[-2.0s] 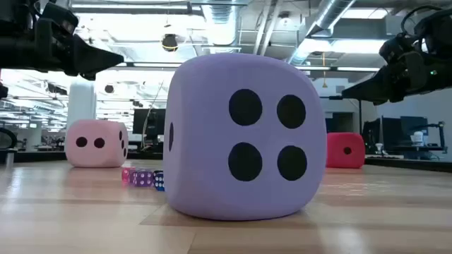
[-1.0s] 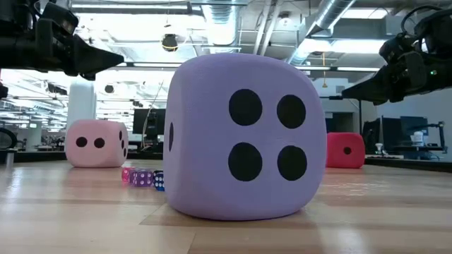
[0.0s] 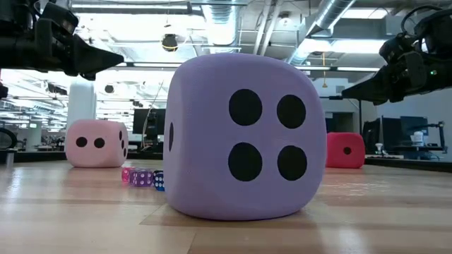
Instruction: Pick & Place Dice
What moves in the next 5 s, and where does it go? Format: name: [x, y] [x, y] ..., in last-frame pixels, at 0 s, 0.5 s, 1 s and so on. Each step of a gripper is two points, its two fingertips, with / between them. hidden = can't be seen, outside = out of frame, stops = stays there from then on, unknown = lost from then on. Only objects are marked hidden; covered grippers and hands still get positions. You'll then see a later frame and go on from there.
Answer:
robot's left gripper: [124, 60]/[124, 59] [124, 60]/[124, 60] [124, 60]/[124, 59] [124, 60]/[124, 59] [124, 60]/[124, 60] [124, 60]/[124, 60] [124, 59]/[124, 59] [124, 54]/[124, 54] stops
robot's right gripper: [342, 96]/[342, 96] [342, 95]/[342, 95] [341, 93]/[341, 93] [341, 93]/[341, 93] [341, 93]/[341, 93] [341, 93]/[341, 93] [340, 87]/[340, 87] [339, 57]/[339, 57] [339, 61]/[339, 61] [339, 61]/[339, 61] [338, 66]/[338, 66]

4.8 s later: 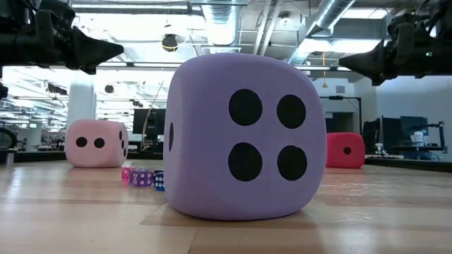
robot's left gripper: [124, 50]/[124, 49] [134, 47]/[134, 46] [144, 71]/[144, 71] stops
robot's right gripper: [338, 63]/[338, 63] [338, 63]/[338, 63] [336, 73]/[336, 73] [336, 79]/[336, 79] [332, 96]/[332, 96] [337, 111]/[337, 111] [344, 121]/[344, 121] [348, 121]/[348, 121] [370, 136]/[370, 136] [362, 133]/[362, 133] [346, 127]/[346, 127]

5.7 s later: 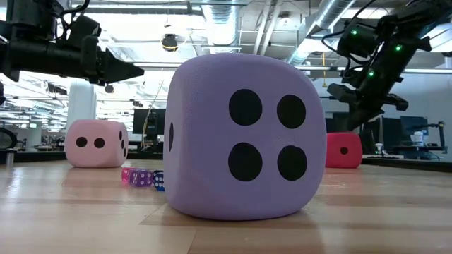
robot's right gripper: [348, 128]/[348, 128] [341, 126]/[347, 126] [336, 125]/[351, 126] [334, 124]/[349, 126] [333, 123]/[349, 126] [332, 122]/[349, 126] [326, 118]/[343, 122] stops

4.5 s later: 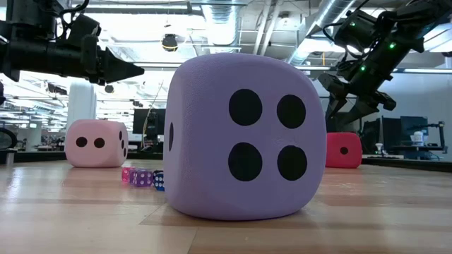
robot's right gripper: [326, 118]/[342, 122] [326, 118]/[343, 122] [326, 118]/[343, 122] [326, 118]/[343, 122] [327, 118]/[343, 122] [327, 118]/[343, 122] [327, 118]/[343, 122] [324, 116]/[343, 122] [316, 117]/[344, 123] [315, 122]/[347, 123] [317, 125]/[350, 126]

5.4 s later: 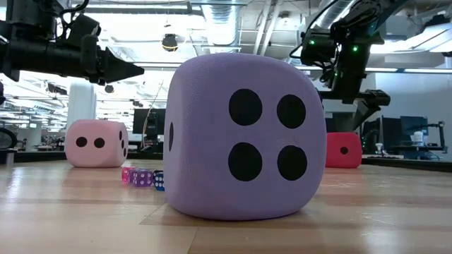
robot's right gripper: [318, 127]/[351, 128] [319, 127]/[352, 128] [319, 137]/[352, 135] [317, 132]/[350, 132] [319, 132]/[351, 132] [319, 132]/[352, 132] [321, 137]/[355, 138] [319, 138]/[353, 139] stops

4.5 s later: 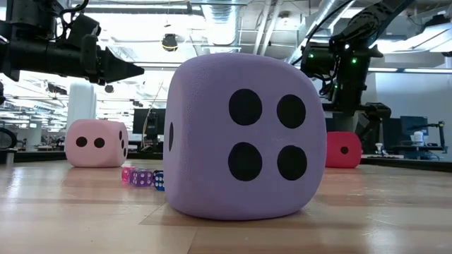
robot's right gripper: [319, 139]/[352, 141] [318, 139]/[351, 141] [318, 140]/[350, 140] [318, 138]/[347, 138] [295, 108]/[320, 109] [271, 87]/[294, 94] [258, 80]/[281, 90] [238, 109]/[260, 116] [243, 114]/[266, 118] stops

